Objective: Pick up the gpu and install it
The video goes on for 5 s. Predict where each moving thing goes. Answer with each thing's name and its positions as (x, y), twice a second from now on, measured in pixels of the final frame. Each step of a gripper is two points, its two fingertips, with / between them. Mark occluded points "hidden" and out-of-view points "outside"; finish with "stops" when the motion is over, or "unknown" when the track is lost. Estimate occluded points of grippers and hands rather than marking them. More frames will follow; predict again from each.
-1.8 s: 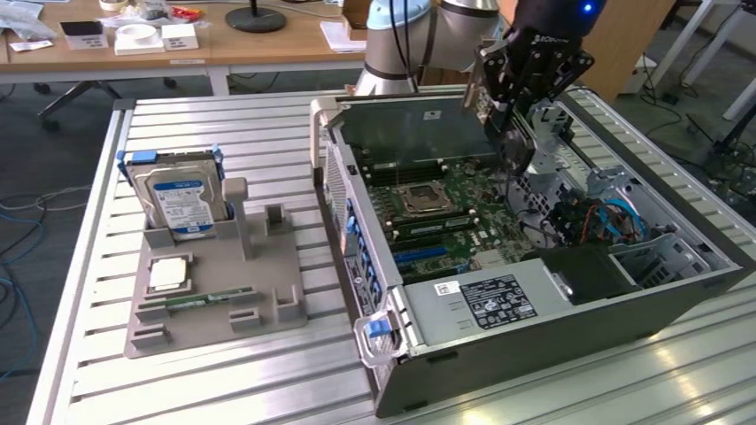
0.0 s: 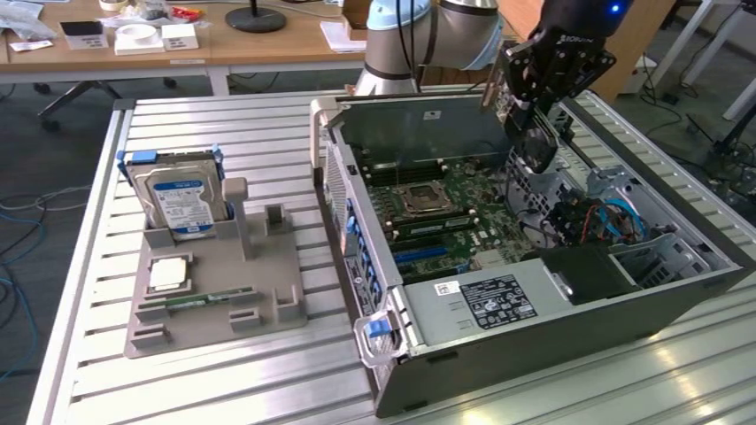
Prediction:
graphics card with black fan: (522, 122) (524, 121) (527, 121) (529, 120) (533, 120) (537, 119) (542, 118) (545, 117) (549, 116) (552, 115) (555, 114)
gripper: (533, 120)/(521, 121) (533, 120)/(521, 121) (536, 120)/(524, 121) (541, 120)/(528, 120) (546, 119)/(533, 120) (551, 119)/(539, 119) (556, 118)/(544, 119) (564, 117)/(553, 118) stops

